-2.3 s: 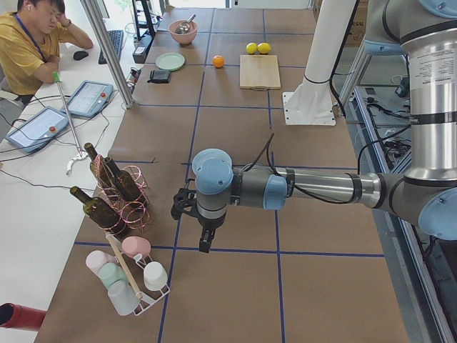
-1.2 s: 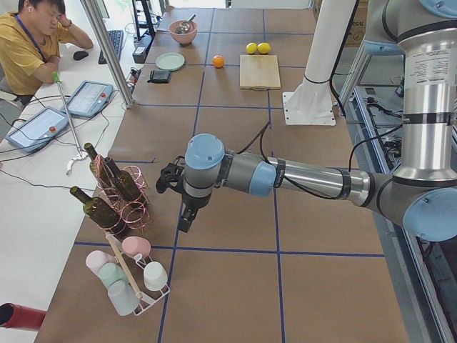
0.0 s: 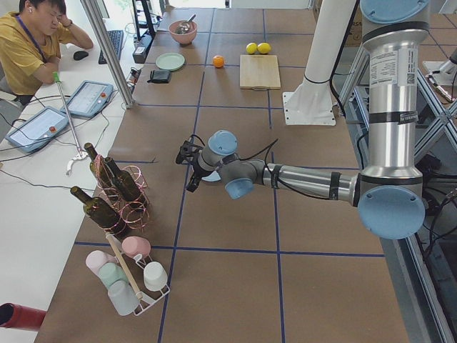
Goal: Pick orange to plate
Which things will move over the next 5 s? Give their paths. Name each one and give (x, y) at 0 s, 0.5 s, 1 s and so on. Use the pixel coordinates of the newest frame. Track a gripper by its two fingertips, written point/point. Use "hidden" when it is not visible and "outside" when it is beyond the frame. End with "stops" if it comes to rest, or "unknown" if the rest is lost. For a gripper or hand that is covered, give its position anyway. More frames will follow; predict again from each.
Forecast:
light blue plate: (211, 165) (211, 165) (211, 165) (211, 165) (211, 151) (205, 125) (205, 107) (213, 104) stops
robot's left gripper: (189, 188)/(197, 170) (201, 190)/(204, 176) (206, 188)/(209, 176) (208, 183)/(210, 178) (209, 169)/(209, 169) (200, 135)/(200, 135) (205, 112)/(205, 112) (210, 115)/(210, 115) (210, 118)/(211, 111) (199, 126)/(206, 113) (169, 162)/(183, 148)

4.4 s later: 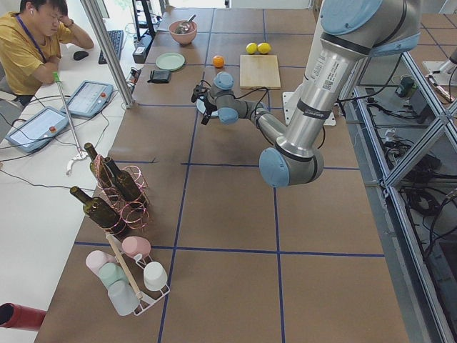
orange: (218, 61) (218, 61) (218, 61) (218, 61) (218, 61) (218, 61) (218, 61) (218, 61) (216, 64) (211, 74) (211, 89)
robot's left gripper: (203, 124)/(208, 110) (174, 151)/(187, 138) (180, 214)/(190, 193) (207, 256)/(216, 231) stops
robot's right gripper: (226, 8)/(222, 3) (225, 7)/(222, 2) (223, 9)/(219, 4) (222, 14)/(217, 9) (217, 34)/(214, 27) (217, 56)/(214, 49) (218, 64)/(216, 57) (219, 68)/(217, 60) (216, 71)/(214, 64) (210, 81)/(210, 73) (209, 100)/(210, 92)

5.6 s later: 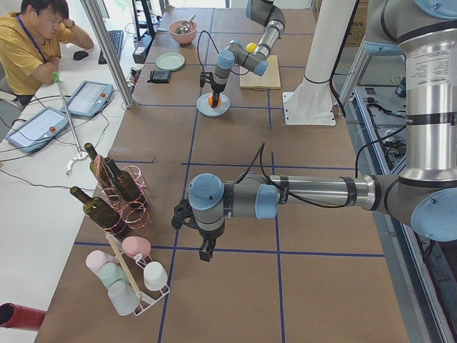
robot's right gripper: (213, 108)/(214, 99) (213, 109)/(214, 99) (204, 98)/(205, 87) (192, 58)/(190, 49) (196, 16)/(191, 8) (216, 8)/(213, 1) (227, 11)/(225, 5) stops

